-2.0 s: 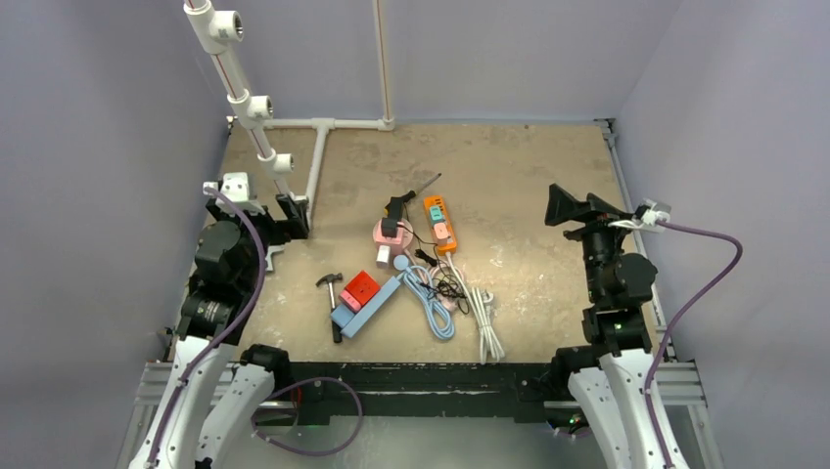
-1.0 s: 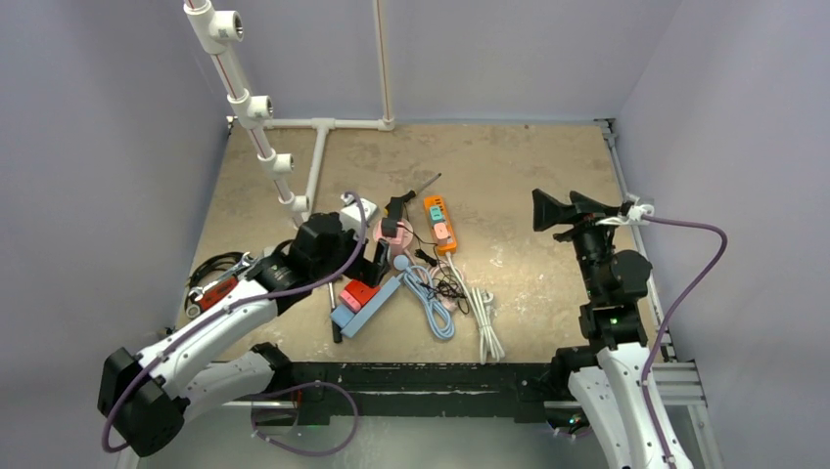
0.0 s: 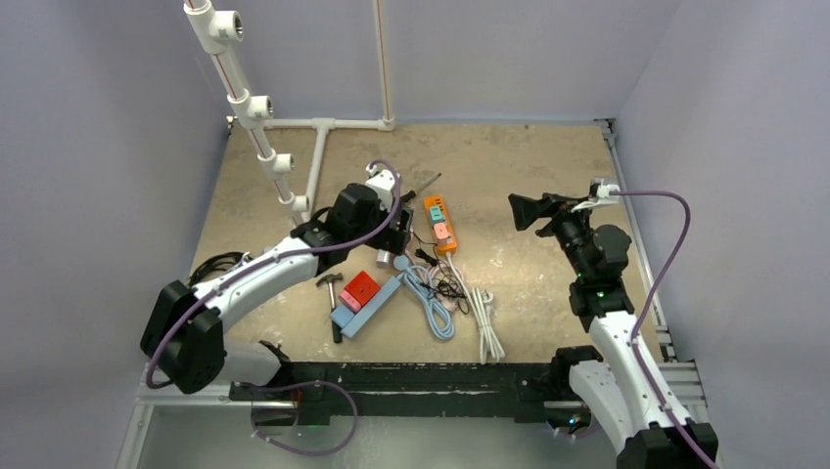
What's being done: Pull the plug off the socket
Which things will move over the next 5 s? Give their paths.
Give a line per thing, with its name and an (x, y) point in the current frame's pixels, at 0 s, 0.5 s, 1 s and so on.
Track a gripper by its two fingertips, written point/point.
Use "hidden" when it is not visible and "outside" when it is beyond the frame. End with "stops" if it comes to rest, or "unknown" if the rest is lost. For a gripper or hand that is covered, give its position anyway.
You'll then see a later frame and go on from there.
robot's left gripper: (375, 224)/(410, 237) (376, 231)/(407, 242) (383, 237)/(402, 249) (385, 246)/(403, 261) (384, 221)/(413, 244) (392, 200)/(424, 214) (383, 201)/(417, 213) (382, 205)/(416, 217) (385, 212)/(417, 224) stops
robot's right gripper: (512, 194)/(543, 193) (506, 195)/(536, 193) (479, 205)/(509, 200) (452, 184)/(483, 180) (441, 201)/(468, 197) (425, 211)/(451, 207) (428, 214)/(445, 211) (431, 211)/(440, 209) (436, 215)/(444, 212) (435, 216)/(444, 213) (444, 206)/(454, 204)

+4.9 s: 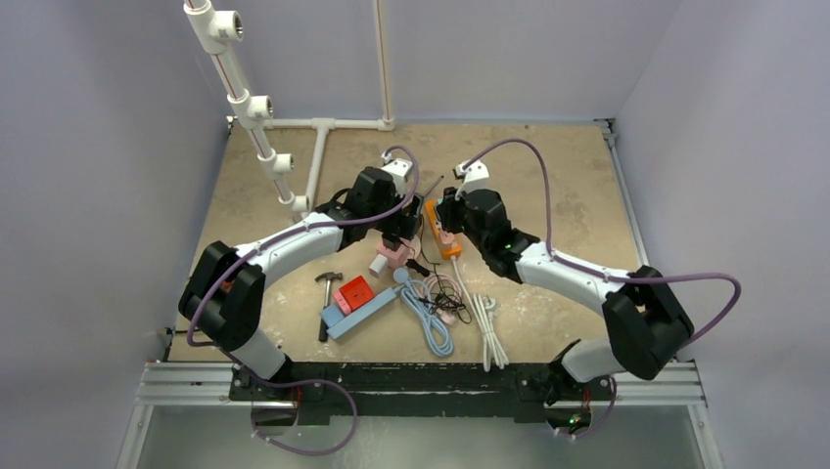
teal plug: hidden (520, 203) (539, 222) (549, 230) stops
robot's left gripper: (385, 214)/(417, 225) (383, 206)/(416, 218) (383, 206)/(416, 218) (385, 205)/(417, 217) (385, 204)/(417, 216) (377, 197)/(411, 208) (373, 195)/(408, 206) (374, 199)/(408, 209) stops
robot's right gripper: (440, 206)/(449, 203) (520, 197)/(528, 199) (549, 219)/(554, 225) (549, 216)/(563, 230) (543, 199)/(561, 209) (454, 212)/(476, 208) (433, 226)/(456, 222) (435, 231)/(456, 228) (434, 233)/(452, 230) stops

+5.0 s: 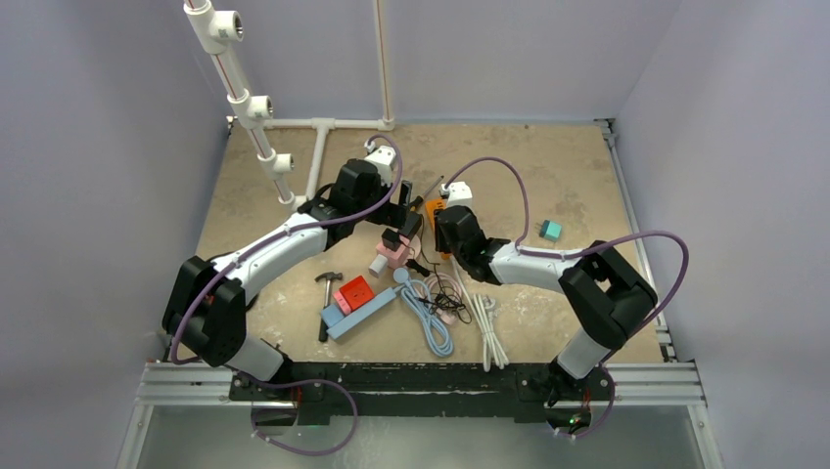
salmon pink plug: hidden hidden hidden hidden hidden hidden hidden (538, 233) (543, 242) (543, 247) (546, 249)
robot's left gripper: (375, 202)/(409, 212) (376, 202)/(409, 212) (376, 202)/(409, 212) (377, 203)/(411, 213) (393, 206)/(423, 216) (406, 206)/(431, 213) (385, 204)/(415, 210) (378, 206)/(410, 212) stops
robot's right gripper: (438, 232)/(448, 230) (437, 232)/(448, 230) (437, 231)/(447, 229) (439, 232)/(449, 229) (446, 226)/(456, 224) (444, 219)/(454, 216) (469, 212)/(480, 212) (530, 218)/(538, 223) (547, 231)/(554, 238) (543, 226)/(557, 243) (535, 205)/(559, 220)

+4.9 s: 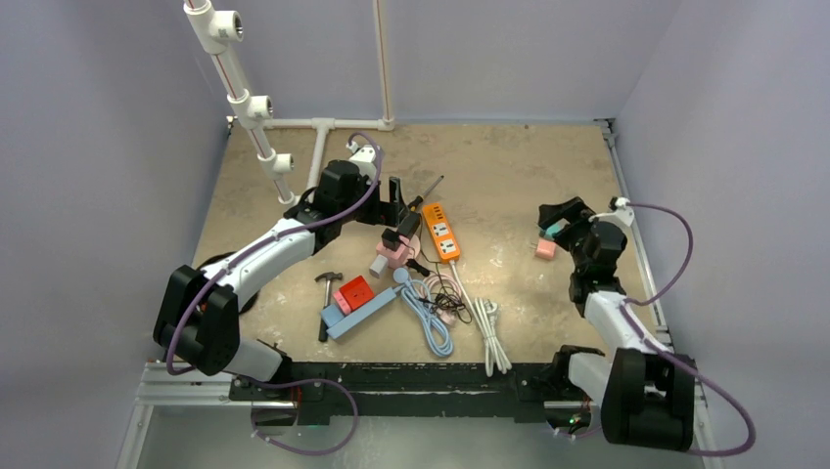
orange power strip: (441, 232) (441, 232) (441, 232) (441, 232) (441, 232) (455, 221) (487, 186) (516, 158) (524, 152) stops
bundled white cord: (490, 333) (490, 333) (490, 333) (490, 333) (490, 333) (485, 321) (493, 277) (506, 242) (511, 234) stops
robot's left gripper: (376, 205)/(408, 211) (376, 205)/(408, 211) (376, 205)/(408, 211) (376, 205)/(408, 211) (377, 205)/(409, 211) (377, 205)/(408, 211) (377, 204)/(408, 210) (376, 201)/(408, 208) (363, 201)/(396, 213) (369, 230)/(398, 249) (378, 234)/(408, 256)
robot's right gripper: (541, 206)/(564, 223) (468, 245)/(492, 246) (446, 273)/(467, 271) (451, 268)/(467, 268) (448, 268)/(459, 267) (459, 261)/(460, 261) (492, 213)/(493, 213) (520, 179)/(523, 180) (489, 164)/(518, 168) (440, 191)/(468, 185) (446, 188)/(474, 182)

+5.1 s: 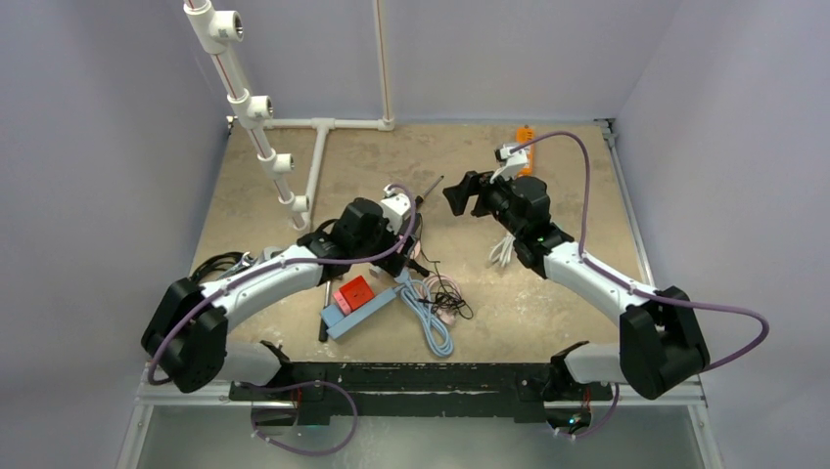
round pink socket: (399, 247) (401, 248) (426, 250) stops
white plug adapter: (379, 266) hidden hidden hidden (403, 262) stops
robot's left gripper: (379, 237)/(408, 259) (386, 246)/(403, 260) (409, 247)/(422, 265) (407, 229)/(429, 260) (360, 216)/(393, 235) (369, 229)/(401, 242) (376, 225)/(405, 232) (386, 233)/(408, 238) (392, 237)/(410, 240) (397, 237)/(412, 241) (407, 238)/(413, 240)
robot's right gripper: (446, 188)/(474, 183) (447, 190)/(475, 184) (447, 189)/(476, 183) (450, 187)/(479, 181) (413, 217)/(440, 202) (410, 234)/(434, 219) (405, 237)/(423, 225) (410, 238)/(424, 229) stops

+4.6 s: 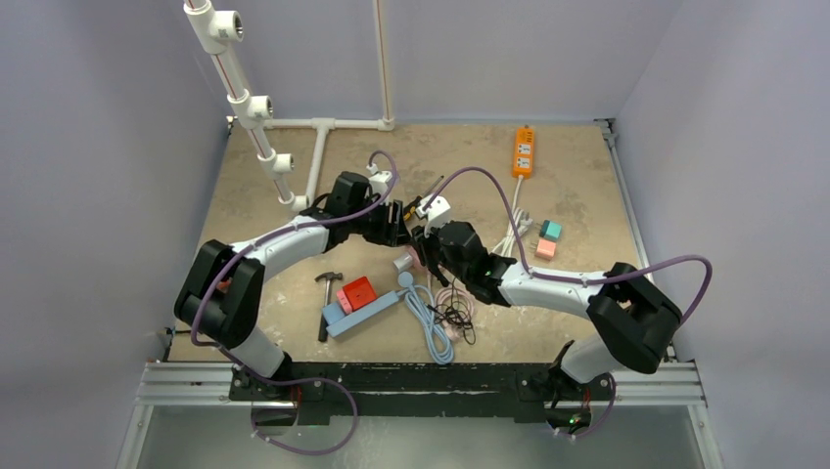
robot's left gripper: (398, 237)/(412, 241) (410, 237)/(415, 239) (415, 234)/(418, 235) (418, 234)/(421, 236) (419, 236)/(422, 237) (421, 236)/(424, 237) (421, 237)/(424, 238) (421, 237)/(424, 238) (422, 236)/(424, 237) (408, 241)/(424, 248) (410, 237)/(427, 244)
robot's right gripper: (411, 241)/(421, 235) (414, 238)/(424, 233) (420, 231)/(430, 227) (422, 235)/(431, 231) (421, 238)/(430, 233) (430, 235)/(439, 231) (427, 237)/(436, 233) (425, 237)/(435, 233) (431, 234)/(440, 230) stops

